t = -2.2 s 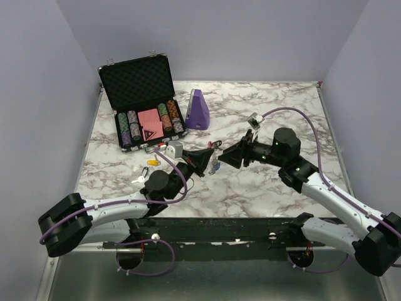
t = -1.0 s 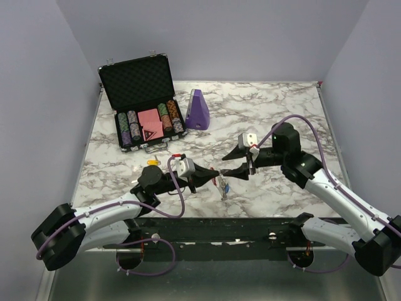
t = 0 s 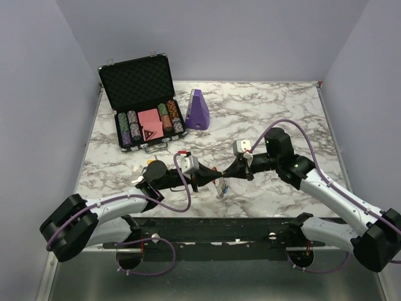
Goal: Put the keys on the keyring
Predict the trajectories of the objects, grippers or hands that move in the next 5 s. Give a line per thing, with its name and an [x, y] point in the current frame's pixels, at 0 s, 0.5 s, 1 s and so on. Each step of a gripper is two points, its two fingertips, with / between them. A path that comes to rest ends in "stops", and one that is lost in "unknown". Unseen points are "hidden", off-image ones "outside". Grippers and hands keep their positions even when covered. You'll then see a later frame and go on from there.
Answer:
metal keyring with red handle: [219, 182] [223, 188] [229, 192] stops
robot's left gripper: [222, 173]/[222, 173] [217, 164]/[220, 172] [210, 170]/[212, 176] [215, 179]/[216, 184] [218, 178]/[219, 182] stops

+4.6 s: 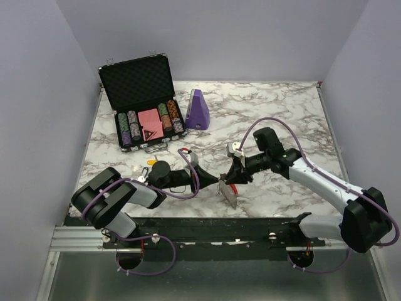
metal keyring with red handle: [229, 193] [230, 193] [230, 193] [230, 193] [233, 194] [238, 197] [241, 198] [240, 199] [239, 201] [234, 201] [232, 203]
robot's left gripper: [219, 179]/[219, 179] [219, 179]/[219, 179] [219, 179]/[219, 179] [219, 179]/[219, 179] [211, 178]/[213, 187] [222, 164]/[224, 182] [228, 177]/[227, 194] [230, 185]/[230, 187] [225, 188]/[225, 188] [224, 188]/[224, 188] [223, 196]/[223, 196]
robot's right gripper: [225, 182]/[225, 179] [223, 181]/[222, 176] [221, 182]/[221, 177] [220, 180]/[220, 180] [225, 184]/[225, 184] [231, 188]/[231, 188] [232, 191]/[232, 191] [232, 191]/[232, 191] [231, 190]/[231, 190] [231, 188]/[231, 188] [230, 191]/[230, 191]

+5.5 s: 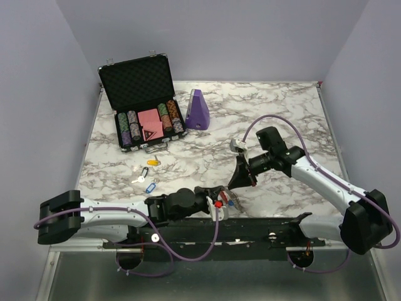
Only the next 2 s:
metal keyring with red handle: [230, 198] [230, 179] [247, 150] [251, 140] [250, 140]
robot's left gripper: [221, 189]/[221, 189] [201, 166]/[214, 185] [193, 150]/[210, 163] [182, 158]/[198, 168] [155, 129]/[174, 131]
robot's right gripper: [228, 186]/[228, 186] [233, 170]/[233, 170] [256, 132]/[256, 132] [248, 116]/[255, 113] [271, 110]/[290, 105]

